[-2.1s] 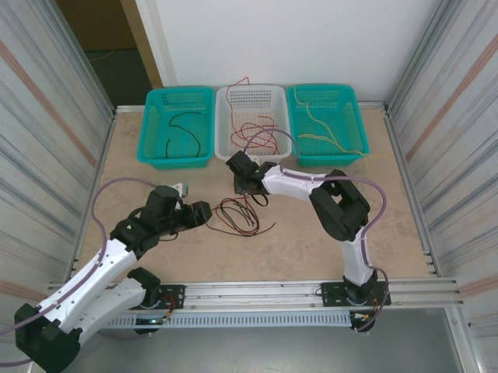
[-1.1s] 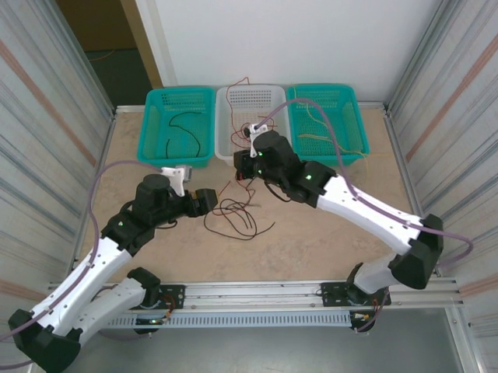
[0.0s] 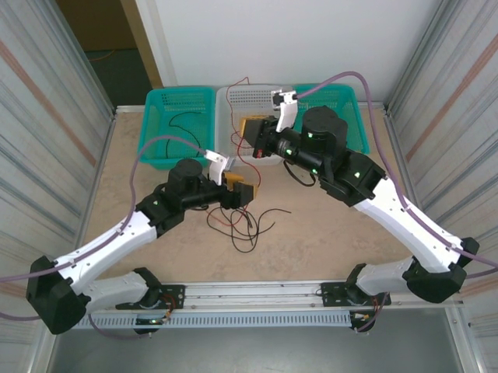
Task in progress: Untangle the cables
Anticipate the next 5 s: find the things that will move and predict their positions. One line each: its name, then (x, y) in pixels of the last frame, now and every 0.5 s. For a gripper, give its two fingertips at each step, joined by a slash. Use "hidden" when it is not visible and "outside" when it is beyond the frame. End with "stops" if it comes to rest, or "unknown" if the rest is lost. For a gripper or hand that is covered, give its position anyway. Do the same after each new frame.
red cable: (241, 183) (255, 174) (250, 185) (247, 188) (237, 183) (212, 183) (208, 185) (205, 183) (209, 183) (185, 136) (195, 117)
robot's left gripper: (244, 180)/(257, 189) (254, 183)/(266, 192) (264, 184)/(271, 192) (262, 192)/(262, 192) (247, 181)/(247, 181) (215, 165)/(216, 165) (207, 164)/(207, 164) (201, 162)/(201, 162) (204, 159)/(204, 159) (175, 115)/(175, 115) (188, 98)/(188, 98)
robot's right gripper: (243, 120)/(243, 120) (252, 111)/(252, 111) (249, 114)/(250, 114) (273, 111)/(273, 111) (279, 131)/(291, 135) (234, 213)/(252, 204) (223, 205)/(231, 201) (224, 212)/(224, 211) (223, 216)/(227, 213) (257, 205)/(269, 199) (276, 200)/(288, 197)

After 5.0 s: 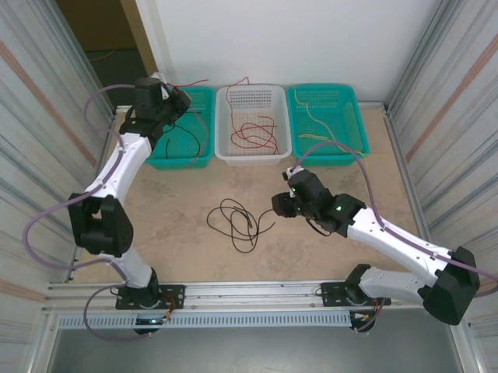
red cable: (195, 117) (232, 117) (240, 136) stops
black cable: (251, 225) (251, 225) (251, 225) (251, 225) (249, 225) (246, 225) (243, 213) (240, 197) (240, 190) stops
robot's left gripper: (187, 98)/(188, 98) (224, 91)/(240, 80) (223, 123)/(245, 115) (185, 159)/(206, 159) (169, 200)/(186, 194) (174, 200)/(189, 193) (183, 195)/(196, 189) (220, 197)/(229, 198) (239, 201)/(242, 202) (238, 198)/(239, 198) (237, 202)/(237, 202)
robot's right gripper: (276, 200)/(288, 197) (280, 202)/(292, 200) (277, 204)/(289, 202) (246, 216)/(258, 213) (229, 222)/(237, 221) (232, 223)/(235, 222) (231, 214)/(231, 214) (231, 182)/(231, 182) (237, 174)/(237, 174) (247, 175)/(262, 174) (245, 183)/(260, 180)

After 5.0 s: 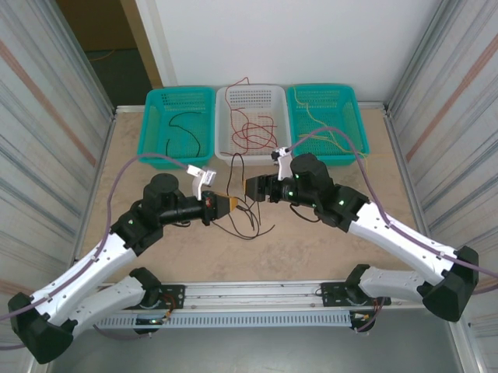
black cable: (241, 188) (243, 190) (248, 200) (243, 210) (240, 202) (237, 190) (216, 160) (197, 132) (189, 121) (193, 125) (192, 127)
robot's left gripper: (237, 202)/(237, 202) (237, 204)/(238, 204) (232, 216)/(232, 216) (231, 220)/(232, 221) (232, 215)/(232, 216) (231, 196)/(231, 196) (220, 173)/(220, 173) (183, 125)/(183, 125) (174, 108)/(186, 102) (178, 139)/(191, 134) (190, 195)/(199, 195)
robot's right gripper: (245, 183)/(260, 180) (242, 187)/(246, 186) (278, 166)/(279, 166) (275, 169)/(287, 169) (262, 181)/(278, 178) (232, 206)/(238, 203) (226, 214)/(232, 211) (249, 197)/(263, 194) (253, 199)/(266, 197) (247, 208)/(260, 206) (249, 218)/(258, 216)

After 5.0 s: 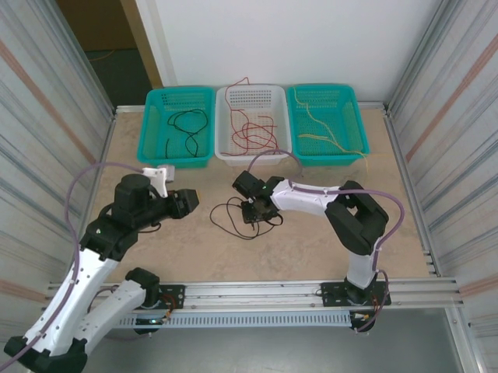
black cable: (246, 219) (246, 219) (244, 211) (240, 198) (236, 185) (235, 183) (236, 185) (236, 187) (237, 184) (237, 181) (232, 186)
robot's left gripper: (190, 195)/(200, 194) (195, 201)/(203, 200) (196, 201)/(203, 199) (197, 200)/(208, 198) (204, 185)/(216, 186) (215, 182)/(222, 186) (221, 181)/(221, 181) (223, 183)/(224, 183) (227, 172)/(227, 172) (232, 178)/(233, 179) (220, 182)/(221, 182)
robot's right gripper: (249, 218)/(258, 216) (247, 209)/(255, 207) (250, 208)/(250, 208) (241, 195)/(241, 195) (248, 183)/(249, 183) (253, 181)/(253, 181) (249, 182)/(253, 179) (228, 178)/(247, 173) (236, 165)/(249, 173) (233, 156)/(242, 168) (228, 161)/(237, 170)

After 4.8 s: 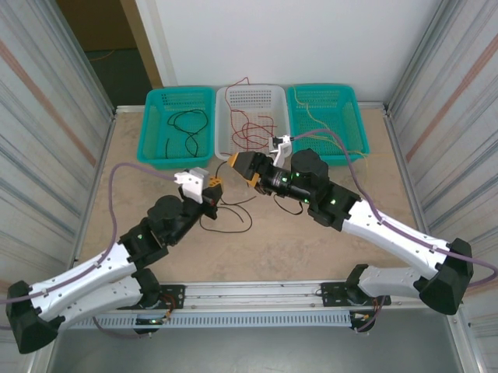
black cable: (232, 184) (233, 189) (235, 186) (249, 193) (230, 168) (191, 128) (180, 139) (176, 143) stops
black cable: (226, 218) (226, 218) (226, 218) (226, 218) (226, 218) (226, 218) (226, 218) (226, 218) (232, 205) (243, 187) (247, 190)
robot's left gripper: (222, 180)/(222, 180) (223, 184)/(223, 184) (222, 189)/(223, 189) (253, 204)/(253, 204) (223, 171)/(223, 171) (171, 104)/(184, 101) (169, 142)/(182, 137) (181, 191)/(192, 190) (192, 189)/(203, 189) (244, 185)/(254, 196) (260, 189)/(261, 190)
robot's right gripper: (230, 160)/(240, 170) (221, 161)/(228, 170) (230, 166)/(231, 166) (242, 173)/(243, 173) (285, 158)/(301, 158) (260, 203)/(278, 199) (234, 209)/(248, 204) (243, 207)/(248, 205) (247, 195)/(247, 195) (254, 164)/(254, 163) (264, 160)/(264, 160)

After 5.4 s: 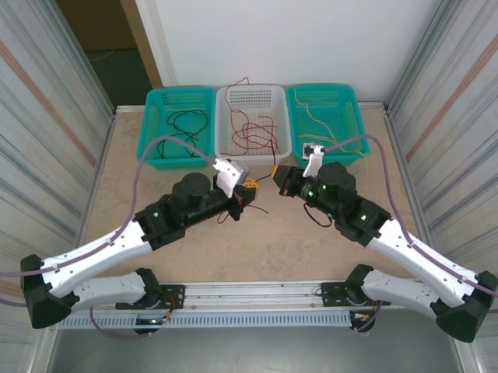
black cable: (250, 192) (243, 186) (236, 180) (243, 179) (260, 172) (272, 162) (264, 164) (256, 166) (247, 166) (240, 164) (242, 165)
robot's left gripper: (258, 185)/(259, 185) (251, 168)/(251, 169) (236, 156)/(237, 156) (234, 154)/(235, 154) (231, 177)/(243, 186) (254, 180)/(265, 200) (266, 191)/(267, 192) (254, 177)/(254, 177) (247, 172)/(247, 172) (239, 165)/(239, 165) (240, 167)/(240, 167)
robot's right gripper: (274, 167)/(274, 167) (269, 178)/(281, 180) (229, 207)/(243, 201) (225, 203)/(226, 203) (257, 171)/(258, 171) (262, 168)/(262, 168) (259, 172)/(262, 171) (268, 174)/(278, 174) (246, 198)/(255, 196) (229, 213)/(237, 210) (249, 187)/(260, 184)

